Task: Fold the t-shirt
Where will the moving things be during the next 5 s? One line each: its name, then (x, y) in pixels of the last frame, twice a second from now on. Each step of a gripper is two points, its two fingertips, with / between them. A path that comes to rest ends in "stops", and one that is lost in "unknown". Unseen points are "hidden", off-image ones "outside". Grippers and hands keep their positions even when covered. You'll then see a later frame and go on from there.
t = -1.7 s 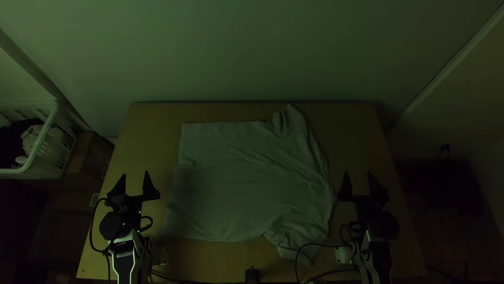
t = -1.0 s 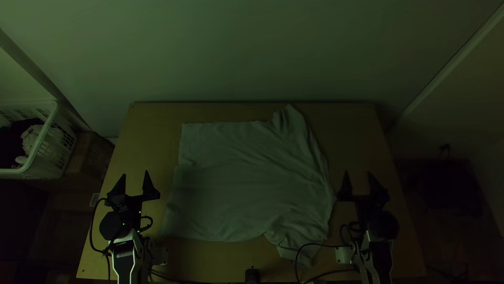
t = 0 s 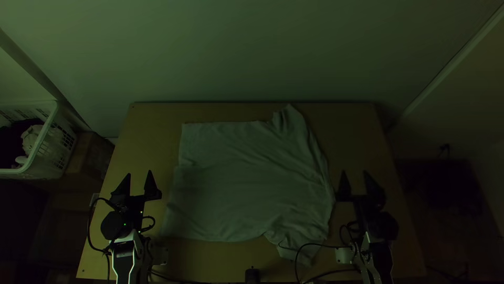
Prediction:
robot's left gripper: (130, 174)/(154, 171) (129, 169)/(153, 166) (126, 133)/(150, 130) (144, 107)/(166, 105) (156, 106)/(176, 102) (164, 116)/(183, 113) (173, 123)/(191, 121) (174, 127)/(192, 126) (172, 125)/(191, 124) (171, 122)/(190, 121) (169, 122)/(188, 121)
robot's right gripper: (342, 170)/(364, 170) (352, 158)/(378, 157) (353, 115)/(380, 116) (339, 93)/(364, 94) (324, 93)/(346, 94) (315, 101)/(335, 103) (314, 103)/(334, 105) (313, 107)/(332, 109) (310, 118)/(329, 121) (306, 125)/(325, 127) (307, 129)/(326, 131)

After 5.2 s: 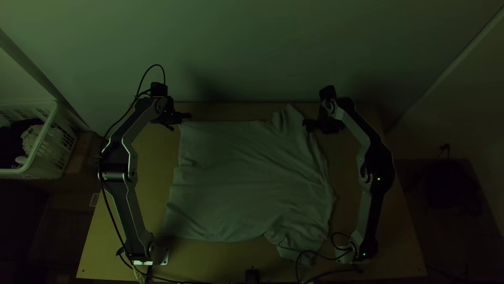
light grey t-shirt: (254, 182) (254, 182) (254, 182) (254, 182) (254, 183) (254, 184) (254, 185) (254, 189) (254, 193) stops
robot's left gripper: (178, 121)/(178, 121) (177, 121)/(177, 121) (177, 121)/(177, 121) (176, 118)/(176, 118) (172, 124)/(172, 124) (171, 126)/(171, 126) (168, 130)/(171, 130) (166, 136)/(169, 136) (167, 147)/(167, 147) (165, 156)/(169, 155) (169, 161)/(169, 161)
robot's right gripper: (307, 131)/(326, 132) (303, 131)/(322, 132) (302, 133)/(321, 134) (303, 132)/(322, 132) (307, 128)/(326, 129) (310, 126)/(329, 127) (312, 131)/(333, 132) (311, 142)/(332, 143) (311, 151)/(332, 150) (312, 162)/(333, 161) (312, 167)/(332, 167)

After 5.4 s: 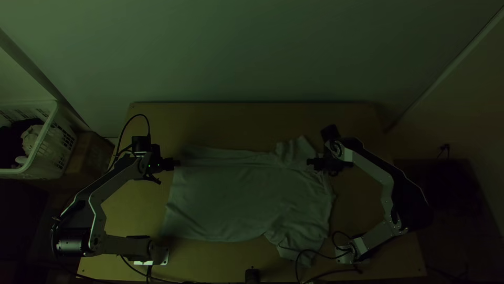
robot's left gripper: (159, 166)/(178, 164) (155, 156)/(175, 154) (146, 173)/(169, 173) (141, 201)/(165, 203) (143, 213)/(166, 216) (142, 215)/(165, 219) (144, 216)/(165, 220) (143, 215)/(165, 220) (146, 221)/(165, 232) (149, 224)/(167, 235) (153, 224)/(170, 237)
robot's right gripper: (312, 168)/(333, 169) (318, 164)/(340, 168) (327, 180)/(351, 184) (327, 216)/(351, 218) (322, 225)/(346, 228) (315, 228)/(338, 230) (311, 232)/(334, 234) (309, 237)/(331, 236) stops

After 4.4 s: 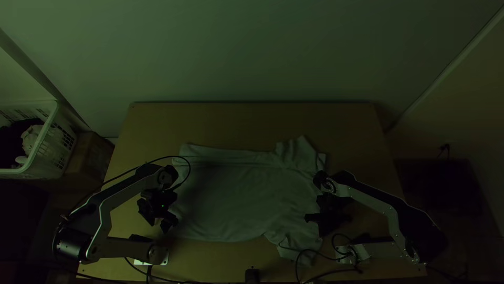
light grey t-shirt: (254, 196) (254, 196) (254, 196) (255, 193) (256, 188) (257, 181) (258, 174) (258, 170) stops
robot's left gripper: (148, 224)/(166, 235) (152, 225)/(169, 237) (154, 222)/(171, 233) (150, 216)/(168, 226) (155, 203)/(158, 204) (161, 185)/(161, 185) (167, 166)/(167, 166) (173, 148)/(173, 148) (180, 147)/(180, 147) (178, 145)/(194, 151) (167, 137)/(185, 142)
robot's right gripper: (309, 236)/(330, 235) (309, 236)/(330, 235) (310, 232)/(332, 232) (317, 229)/(339, 227) (319, 217)/(341, 214) (319, 204)/(342, 202) (317, 187)/(340, 187) (318, 170)/(339, 172) (313, 164)/(333, 166) (313, 161)/(332, 160) (320, 155)/(341, 153)

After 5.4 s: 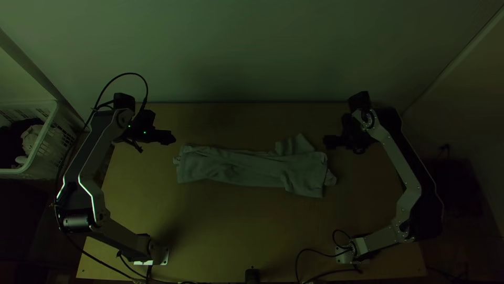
light grey t-shirt: (257, 166) (257, 166) (257, 166) (257, 166) (253, 166) (242, 166) (214, 164) (203, 161) (210, 162) (222, 163) (233, 164)
robot's left gripper: (159, 139)/(177, 141) (159, 154)/(175, 153) (169, 163)/(180, 158) (181, 164)/(191, 160) (191, 161)/(204, 159) (175, 159)/(191, 158) (138, 156)/(157, 153) (122, 147)/(144, 147) (150, 133)/(174, 141) (194, 132)/(215, 143) (221, 139)/(241, 151)
robot's right gripper: (325, 148)/(347, 147) (331, 140)/(355, 142) (334, 138)/(358, 140) (336, 139)/(360, 141) (336, 140)/(360, 142) (336, 141)/(360, 143) (337, 141)/(361, 143) (337, 139)/(361, 141) (339, 140)/(362, 143) (343, 141)/(367, 144) (344, 148)/(368, 152)

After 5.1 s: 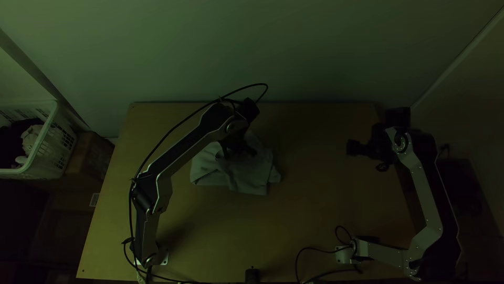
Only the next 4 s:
robot's left gripper: (225, 142)/(245, 154) (246, 146)/(264, 158) (260, 158)/(278, 172) (238, 126)/(259, 137) (183, 104)/(209, 110) (135, 107)/(165, 109) (115, 128)/(147, 130) (118, 159)/(147, 157) (129, 168)/(156, 167)
robot's right gripper: (345, 149)/(368, 153) (344, 153)/(367, 157) (344, 155)/(366, 159) (341, 148)/(364, 152) (340, 123)/(367, 121) (364, 124)/(400, 118) (388, 148)/(429, 145) (383, 166)/(420, 165) (340, 168)/(368, 164)

